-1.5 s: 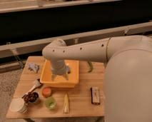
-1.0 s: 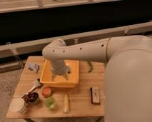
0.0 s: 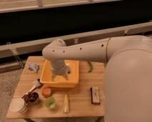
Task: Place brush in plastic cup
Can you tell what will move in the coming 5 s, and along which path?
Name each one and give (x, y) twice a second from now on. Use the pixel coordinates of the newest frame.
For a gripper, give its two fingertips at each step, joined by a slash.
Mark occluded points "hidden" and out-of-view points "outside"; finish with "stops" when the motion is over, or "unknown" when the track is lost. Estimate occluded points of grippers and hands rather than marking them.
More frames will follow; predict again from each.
robot's right gripper: (53, 79)/(68, 78) (53, 79)/(68, 78) (52, 79)/(67, 77) (41, 74)/(56, 73) (34, 70)/(49, 69) (27, 71)/(42, 70) (17, 77)/(33, 74) (16, 83)/(31, 79) (15, 90)/(31, 88) (21, 90)/(35, 89) (22, 89)/(36, 89)

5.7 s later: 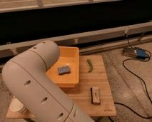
white dish brush: hidden hidden hidden hidden (20, 84) (23, 87) (25, 89) (25, 90) (25, 90) (25, 91) (23, 94)
white cup: (19, 106) (24, 108) stops
robot's right gripper: (24, 90)/(35, 90) (30, 91)/(32, 91) (28, 86)/(29, 86) (21, 82)/(22, 82) (20, 79)/(21, 79) (24, 81)/(25, 81) (26, 83)/(27, 83) stops

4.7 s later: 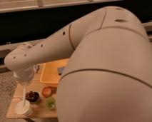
white dish brush: (25, 91) (21, 96) (18, 101) (17, 105) (18, 110) (19, 114) (19, 117) (25, 112) (22, 110) (3, 99) hidden
robot's right gripper: (25, 83)/(27, 83) (25, 85)/(26, 85) (17, 93)/(19, 93) (16, 97)/(18, 97) (16, 104)/(17, 104) (19, 111)/(20, 110) (19, 115)/(21, 114) (16, 108)/(33, 102) (10, 107)/(33, 99) (5, 110)/(29, 101) (6, 109)/(29, 100)

